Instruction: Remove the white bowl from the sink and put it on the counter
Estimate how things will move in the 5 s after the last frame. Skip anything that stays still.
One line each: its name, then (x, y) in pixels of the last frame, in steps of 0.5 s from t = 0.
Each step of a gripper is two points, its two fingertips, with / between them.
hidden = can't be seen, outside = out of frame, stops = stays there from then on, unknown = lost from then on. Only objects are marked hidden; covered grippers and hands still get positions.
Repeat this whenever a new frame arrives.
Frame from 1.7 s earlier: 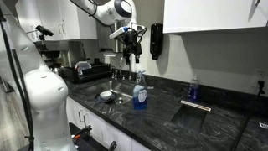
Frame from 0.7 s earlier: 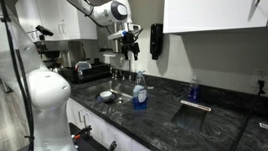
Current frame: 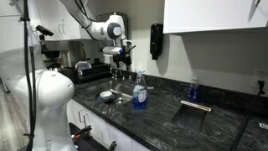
gripper: (128, 70)/(119, 68) (123, 78)/(114, 75) (121, 81)/(113, 78) (117, 79)/(109, 78) (114, 79)/(107, 78) (113, 80)/(108, 79) (114, 83)/(107, 82) (114, 90)/(107, 88) (112, 93)/(106, 90) (112, 95)/(106, 92) (113, 97)/(107, 94)

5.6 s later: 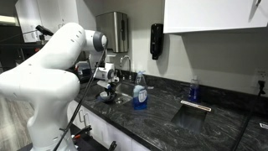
white bowl: (106, 95) (106, 95) (107, 95) (108, 93) (103, 85) (100, 83) (96, 81) (93, 80) stops
gripper: (111, 97)/(109, 96) (111, 96)/(110, 96) (112, 96)/(112, 96) (113, 94)/(113, 94) (109, 86)/(108, 86) (103, 82)/(102, 82) (100, 80)/(99, 80) (99, 82)/(98, 81) (98, 81)/(97, 81) (100, 81)/(95, 80) (102, 80)/(94, 78)

